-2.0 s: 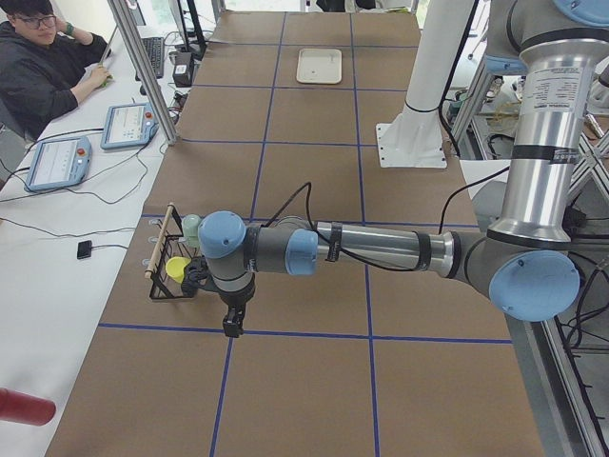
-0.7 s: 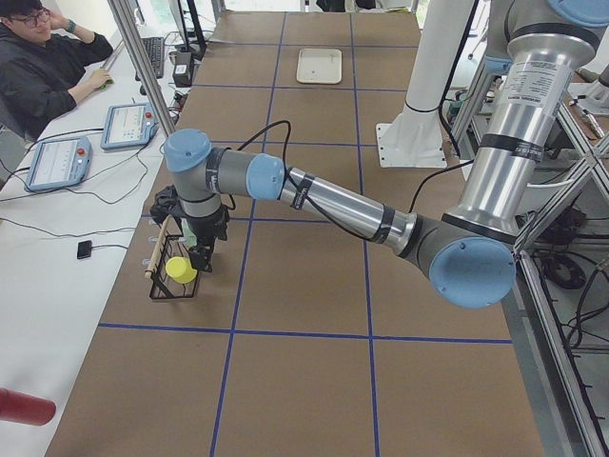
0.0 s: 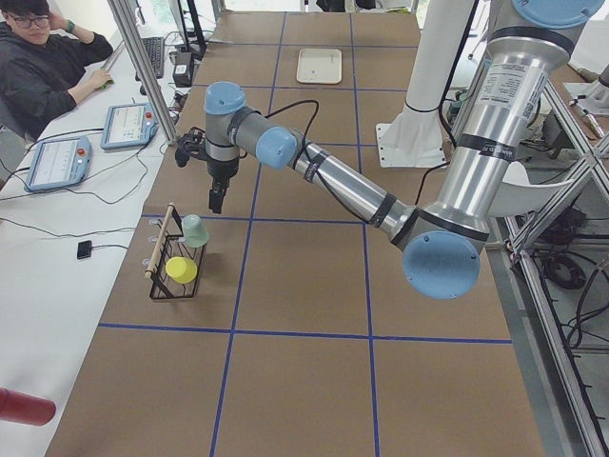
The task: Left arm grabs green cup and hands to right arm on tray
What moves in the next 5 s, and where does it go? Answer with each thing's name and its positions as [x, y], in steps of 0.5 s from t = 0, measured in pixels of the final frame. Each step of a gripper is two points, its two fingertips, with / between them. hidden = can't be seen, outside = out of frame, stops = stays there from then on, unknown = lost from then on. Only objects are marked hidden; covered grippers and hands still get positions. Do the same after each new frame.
robot's left gripper: [217, 213]/[225, 189] [210, 211]/[214, 189] [204, 216]/[206, 195] [198, 231]/[200, 209] [198, 235]/[200, 213] [196, 236]/[199, 215] [195, 237]/[198, 216] stops
robot's right gripper: [307, 6]/outside [306, 5]/outside [306, 6]/outside [306, 5]/outside [304, 5]/outside [298, 2]/outside outside [267, 3]/outside [261, 5]/outside [254, 4]/outside [252, 2]/outside

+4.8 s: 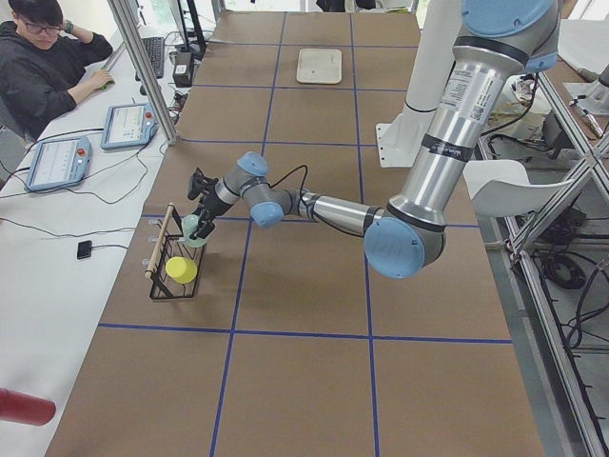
pale green cup: [194, 230] [193, 229] [192, 227] [189, 224] [185, 218] [184, 211] [184, 204] [185, 197] [194, 175] [207, 149] [219, 123]
robot's left gripper: [192, 238]/[195, 218] [191, 238]/[193, 220] [189, 235]/[190, 220] [185, 229]/[188, 214] [182, 223]/[185, 208] [174, 219]/[178, 204] [178, 210]/[183, 195] [179, 204]/[183, 188] [181, 187]/[183, 170] [201, 155]/[198, 136] [224, 137]/[218, 119]
robot's right gripper: [253, 3]/outside [251, 2]/outside [250, 0]/outside outside outside outside outside [242, 13]/[247, 15] [247, 22]/[252, 31] [259, 30]/[267, 43] [280, 36]/[286, 51]

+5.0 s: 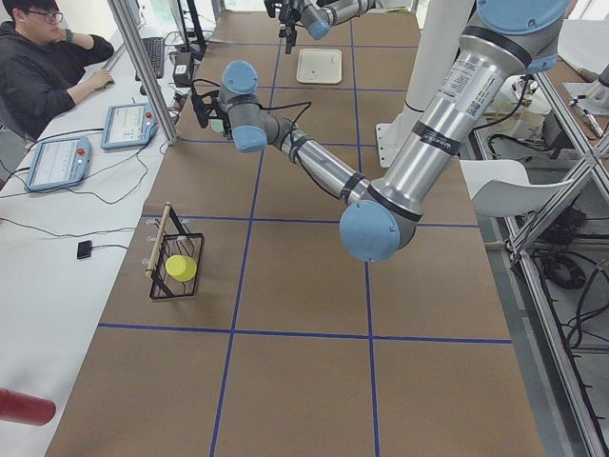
pale green cup: [220, 121] hidden hidden hidden hidden [271, 53] [277, 53] [284, 53] [291, 53] [295, 52] [298, 51]
robot's left gripper: [226, 135]/[220, 117] [244, 112]/[235, 93] [258, 98]/[249, 79] [262, 89]/[254, 68] [268, 82]/[257, 62] [270, 73]/[257, 56] [278, 71]/[264, 56] [288, 72]/[274, 58] [293, 69]/[280, 56] [296, 66]/[283, 54] [300, 65]/[288, 54]
robot's right gripper: [282, 36]/[288, 52] [297, 40]/[298, 57] [298, 42]/[299, 59] [298, 42]/[298, 59] [299, 41]/[298, 58] [300, 37]/[299, 56] [303, 39]/[302, 56] [303, 41]/[302, 56] stops

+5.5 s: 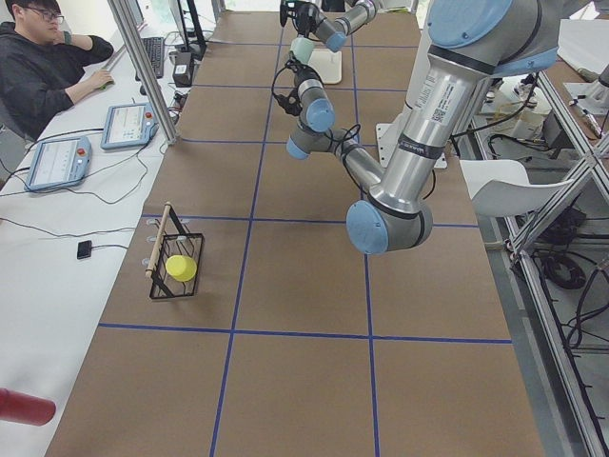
pale green cup: [302, 50] [303, 51] [305, 51] [305, 51] [305, 51] [302, 50] [300, 49] [286, 44] [272, 40] [264, 38] [259, 38]
robot's left gripper: [304, 65]/[291, 54] [305, 65]/[292, 54] [307, 65]/[294, 54] [308, 65]/[295, 54] [308, 66]/[295, 54] [310, 68]/[293, 53] [311, 69]/[293, 53] [311, 71]/[292, 55] [310, 71]/[293, 55] [303, 79]/[292, 57] [287, 85]/[283, 60]
robot's right gripper: [300, 46]/[299, 57] [299, 47]/[299, 57] [299, 49]/[299, 57] [300, 51]/[299, 58] [300, 52]/[299, 57] [299, 54]/[299, 56] [299, 55]/[299, 56] [293, 51]/[293, 52] [273, 42]/[273, 43] [255, 40]/[255, 41] [250, 38]/[250, 38]

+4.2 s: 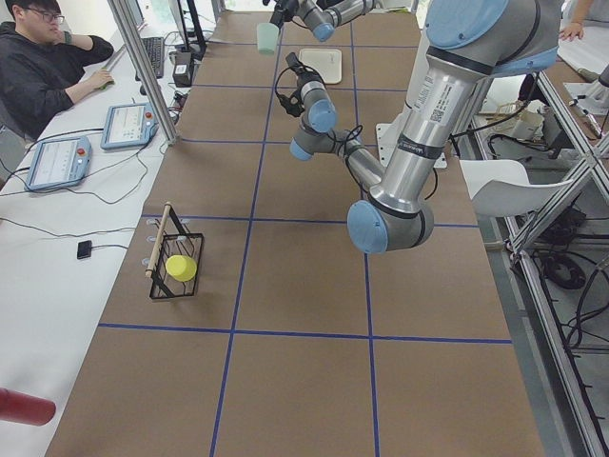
pale green cup: [267, 38] [262, 38] [257, 38] hidden hidden hidden hidden [324, 58] stops
robot's left gripper: [309, 73]/[293, 55] [299, 82]/[290, 58] [280, 87]/[277, 60] [265, 91]/[266, 63] [254, 98]/[256, 71] [246, 107]/[250, 81] [246, 111]/[249, 86] [246, 115]/[249, 89] stops
robot's right gripper: [266, 41]/[266, 42] [252, 40]/[252, 40] [252, 36]/[252, 36] [260, 29]/[260, 28] [285, 31]/[284, 30] [305, 38]/[304, 37] [317, 45]/[316, 45] [321, 51]/[320, 51] [321, 54]/[320, 53] [322, 55]/[318, 52] [322, 47]/[314, 40]

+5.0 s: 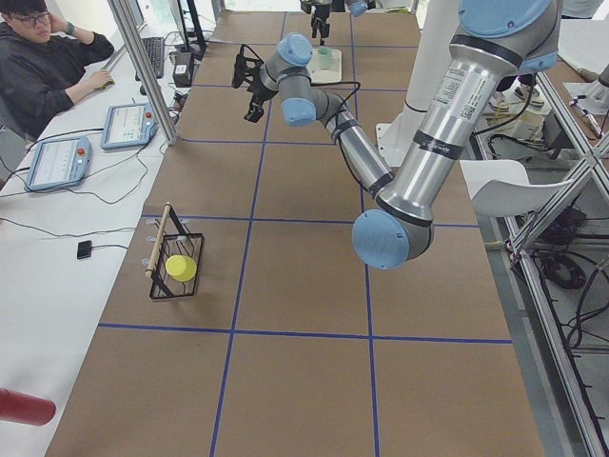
robot's left gripper: [247, 118]/[250, 93] [243, 127]/[246, 102] [220, 156]/[229, 135] [221, 214]/[235, 194] [239, 273]/[254, 247] [255, 303]/[267, 273] [270, 319]/[280, 288] [286, 316]/[292, 282] [287, 324]/[293, 291] stops
robot's right gripper: [321, 45]/[314, 39] [318, 33]/[312, 28] [315, 27]/[309, 19] [316, 18]/[309, 8] [312, 11]/[306, 1] [314, 7]/outside [316, 4]/outside [311, 3]/outside [303, 7]/[304, 1] [304, 11]/[305, 5] [309, 13]/[308, 6]

